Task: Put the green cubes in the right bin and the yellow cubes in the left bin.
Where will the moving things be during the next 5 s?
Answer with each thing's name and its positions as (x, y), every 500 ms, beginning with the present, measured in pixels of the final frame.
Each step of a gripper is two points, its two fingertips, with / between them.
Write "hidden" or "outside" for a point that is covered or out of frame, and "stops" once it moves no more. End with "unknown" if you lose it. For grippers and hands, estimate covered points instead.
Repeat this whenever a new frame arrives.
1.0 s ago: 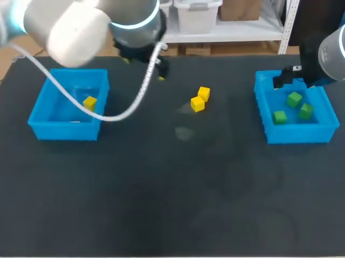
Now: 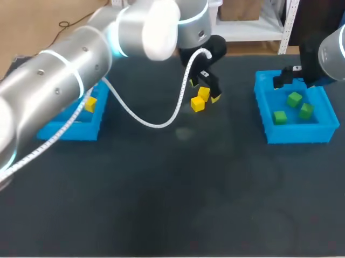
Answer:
yellow cube: (204, 94) (204, 94) (204, 94) (202, 91) (178, 79) (122, 63) (78, 90) (55, 117) (50, 123) stops
robot's left gripper: (196, 86)/(213, 101) (194, 93)/(212, 106) (195, 91)/(214, 103) (201, 97)/(211, 105) (185, 63)/(192, 69) (116, 52)/(126, 58) (66, 93)/(78, 97) (79, 70)/(110, 79) (169, 71)/(196, 86) (189, 91)/(206, 107) (187, 92)/(202, 107)

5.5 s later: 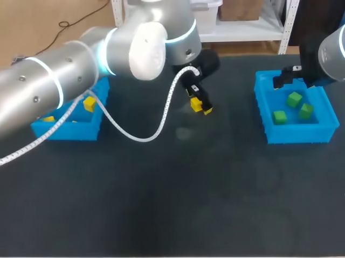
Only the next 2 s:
yellow cube: (198, 104) (197, 104) (182, 75) (122, 48) (76, 87)
robot's left gripper: (192, 96)/(206, 112) (194, 102)/(202, 114) (180, 75)/(186, 82) (116, 48)/(126, 54) (70, 88)/(81, 90)

